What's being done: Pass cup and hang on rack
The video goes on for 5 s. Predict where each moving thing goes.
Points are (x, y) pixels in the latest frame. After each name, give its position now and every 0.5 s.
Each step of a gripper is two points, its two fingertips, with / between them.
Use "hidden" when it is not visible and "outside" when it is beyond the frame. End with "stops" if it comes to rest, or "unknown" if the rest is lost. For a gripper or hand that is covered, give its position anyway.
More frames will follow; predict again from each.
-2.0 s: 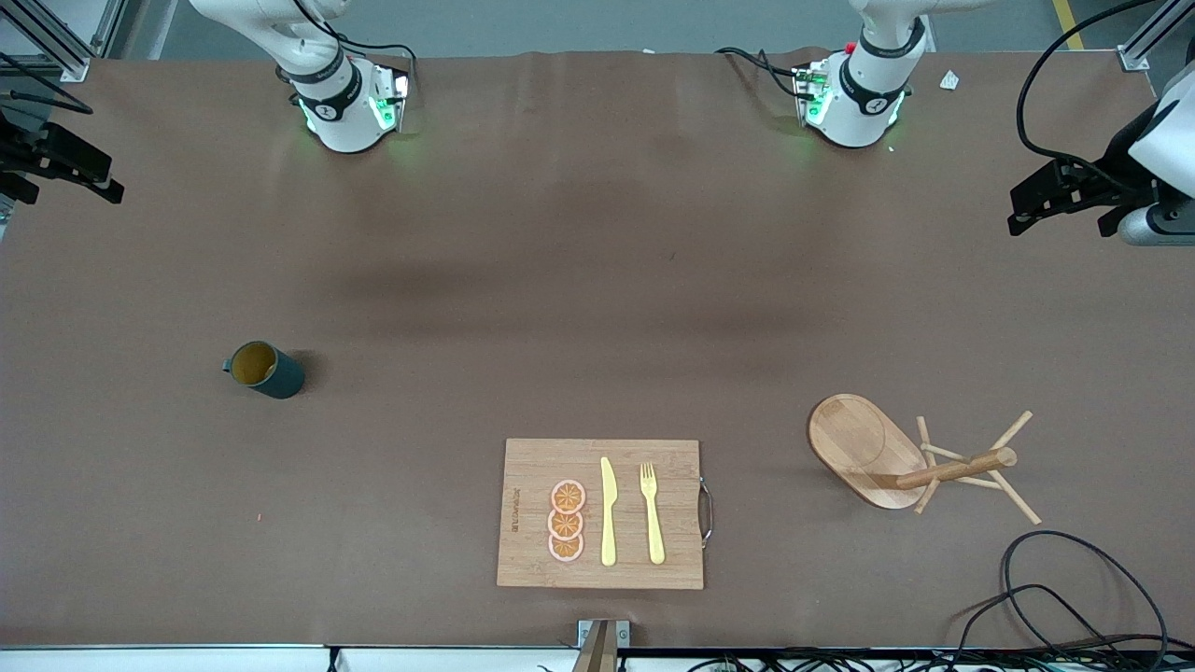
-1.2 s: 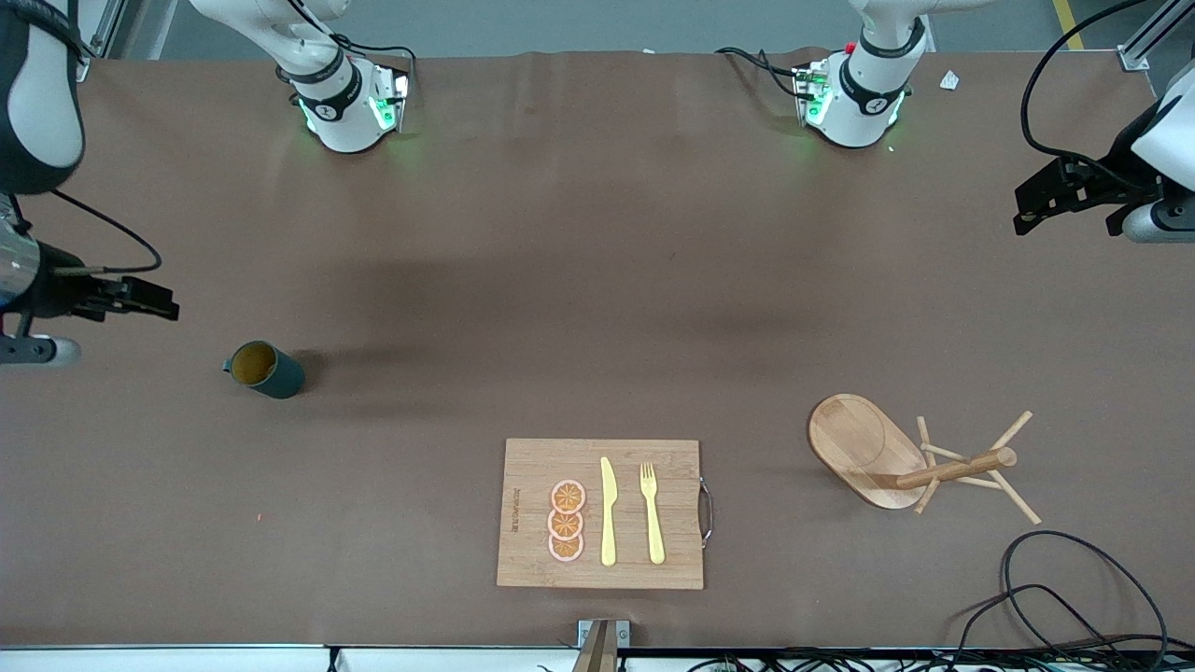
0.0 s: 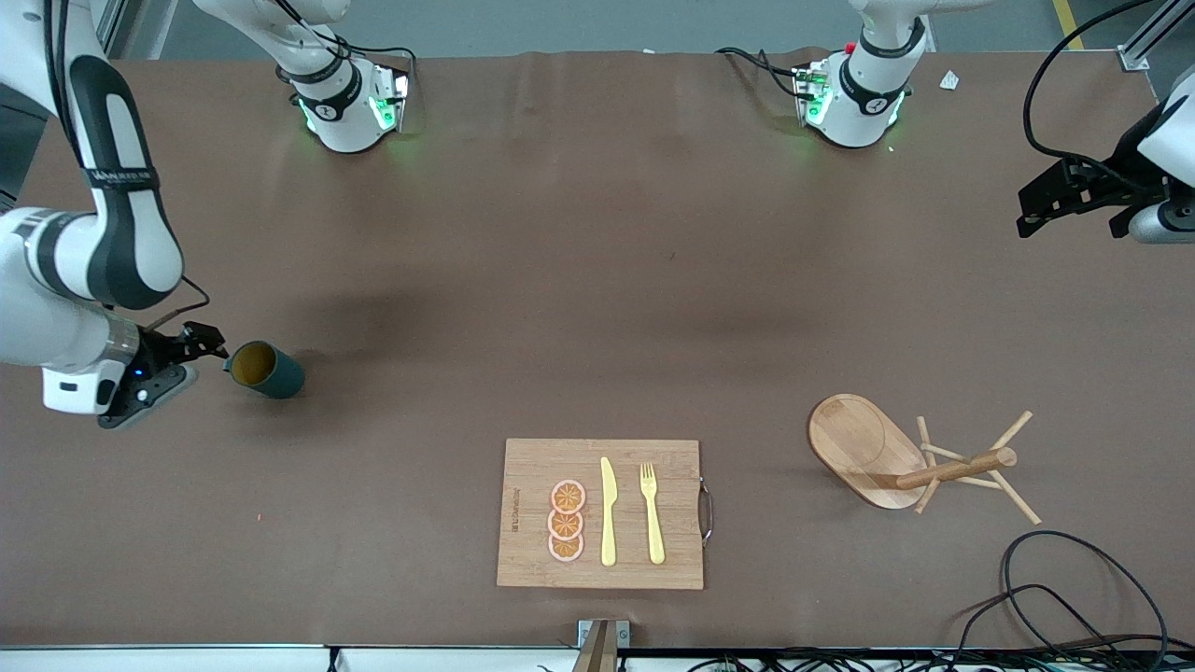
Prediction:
dark teal mug: (265, 370) (265, 370) (265, 370) (267, 370) (279, 365) (340, 350) (427, 333) (515, 317) (591, 304) stops
robot's right gripper: (172, 387)/(220, 354) (202, 398)/(244, 363) (216, 400)/(253, 368) (239, 386)/(244, 382) (250, 379)/(252, 378) (302, 355)/(304, 354) (429, 326)/(432, 326) (532, 306)/(534, 306) (567, 305)/(569, 305) (579, 303)/(582, 303) (578, 304)/(583, 304)

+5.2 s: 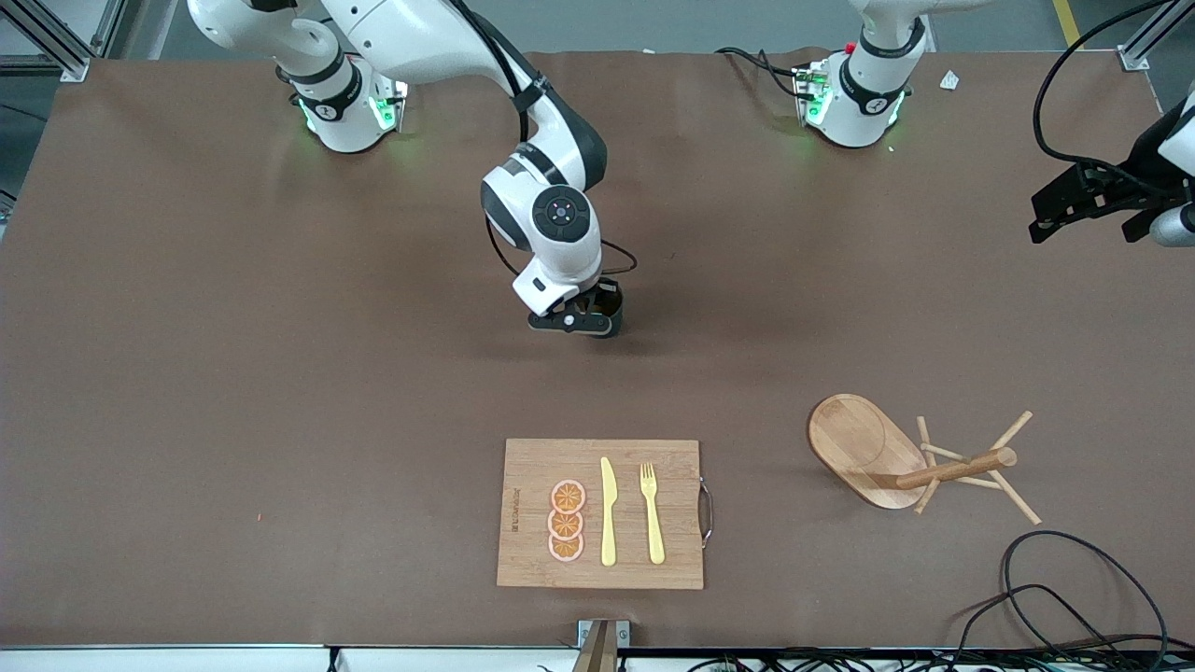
robot's left gripper: (1039, 236)/(1125, 234) (1035, 237)/(1120, 236) (1002, 260)/(1085, 262) (852, 293)/(926, 293) (703, 302)/(767, 290) (638, 305)/(690, 283) (605, 311)/(650, 281) (575, 313)/(613, 279) (553, 297)/(590, 265) (570, 307)/(599, 274) (569, 305)/(593, 280)
robot's right gripper: (574, 305)/(587, 305) (561, 300)/(611, 301) (459, 321)/(516, 315) (267, 333)/(330, 329) (155, 316)/(224, 315) (86, 307)/(157, 304) (96, 307)/(166, 301) (96, 305)/(163, 300) (93, 279)/(161, 280) (77, 255)/(150, 257) (58, 211)/(136, 211)

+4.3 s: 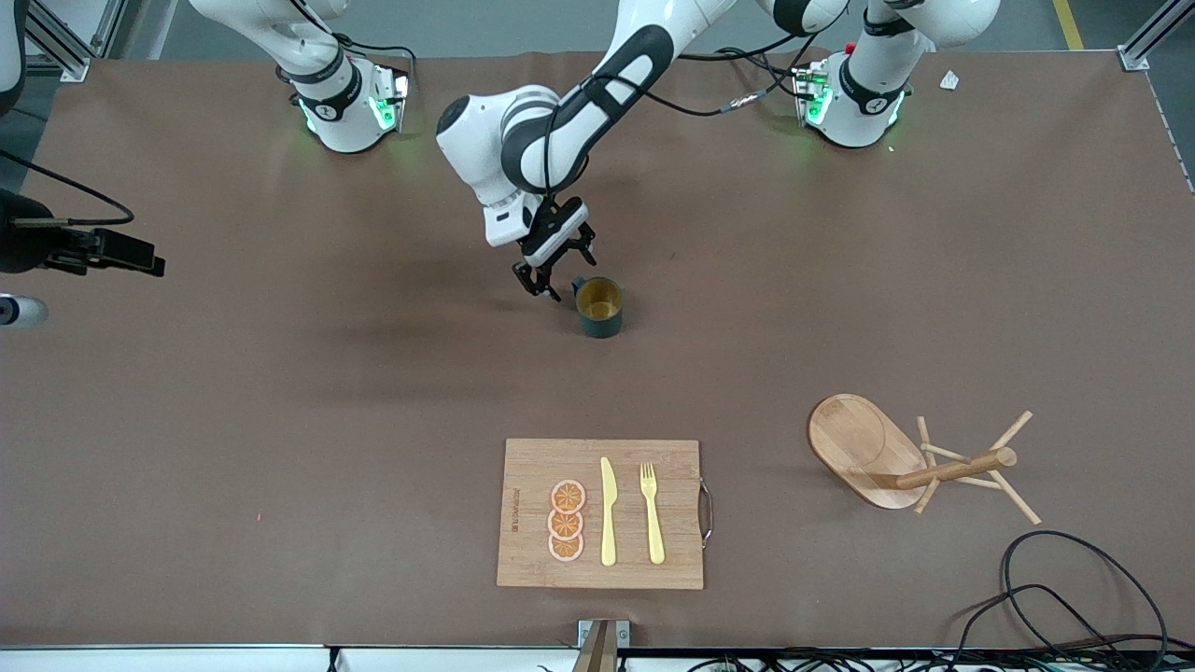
dark teal mug: (597, 306) (597, 306) (597, 306) (597, 308) (601, 329) (667, 371) (801, 405) (906, 408) (1003, 403) (949, 395) (954, 419)
robot's left gripper: (559, 297)/(591, 263) (569, 310)/(596, 279) (573, 300)/(589, 283) (577, 298)/(585, 290) (578, 314)/(587, 307) (634, 354)/(644, 344) (774, 378)/(785, 368) (914, 391)/(925, 381) (996, 368)/(1005, 360) (953, 357)/(959, 350) (970, 392)/(970, 382)
robot's right gripper: (89, 267)/(160, 268) (70, 234)/(147, 234) (57, 199)/(135, 200) (52, 198)/(130, 199) (48, 203)/(127, 204) (48, 203)/(126, 204) (48, 203)/(126, 204) (51, 203)/(130, 204) stops

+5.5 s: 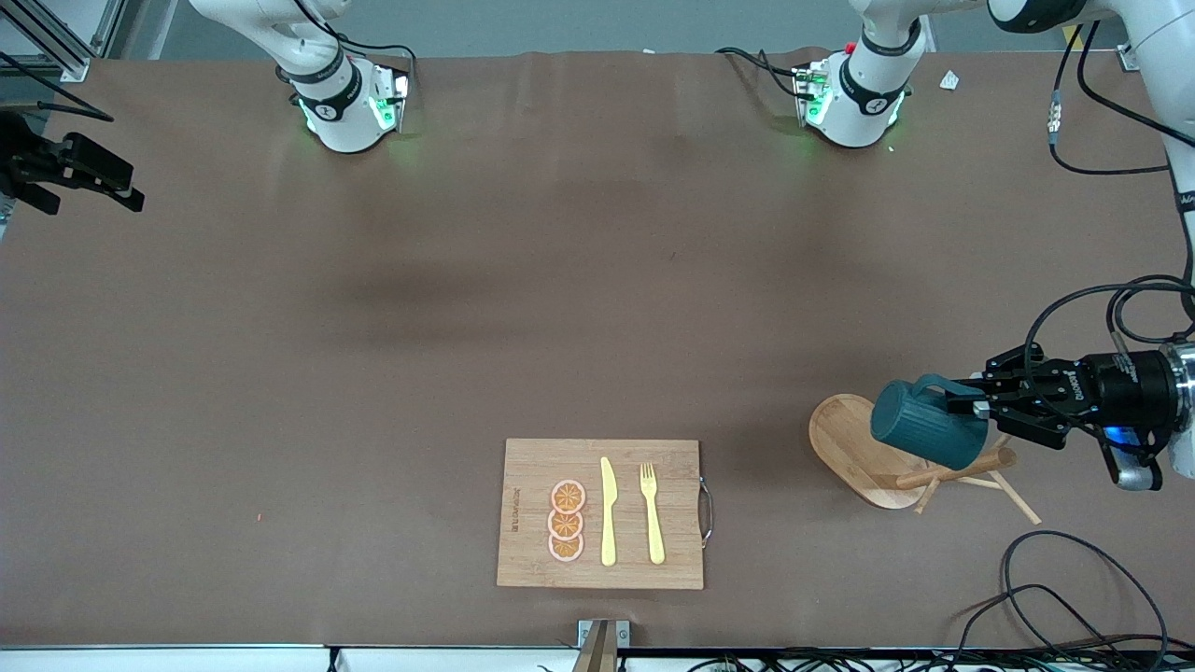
dark teal mug: (928, 422) (913, 427) (909, 430) (917, 433) (923, 436) (928, 439) (935, 440) (934, 441) (924, 461) stops
robot's left gripper: (950, 404)/(948, 391) (933, 416)/(931, 402) (930, 422)/(928, 407) (942, 426)/(940, 411) (947, 430)/(945, 416) (953, 432)/(950, 418) (960, 434)/(957, 419) (960, 435)/(957, 419) (979, 459)/(965, 399) (1026, 428)/(1007, 363) (954, 351)/(971, 299)

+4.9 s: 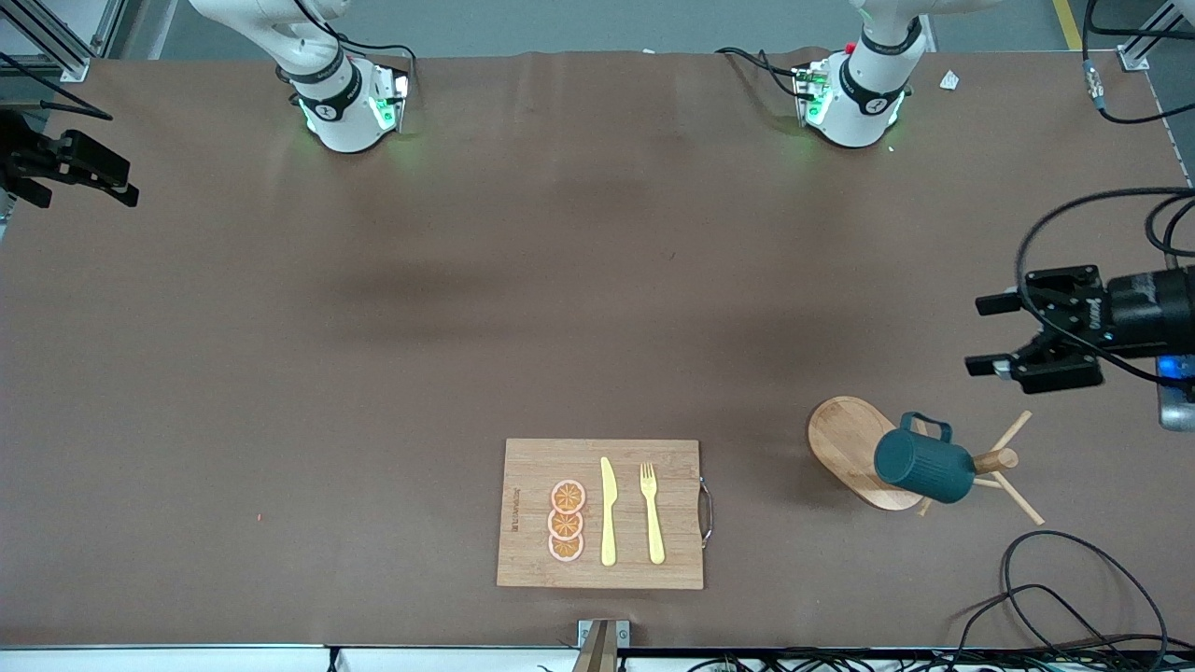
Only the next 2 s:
robot's left gripper: (972, 365)/(980, 309) (977, 324)/(1027, 290) (1019, 283)/(1096, 271) (1014, 266)/(1092, 257) (988, 243)/(1066, 237)

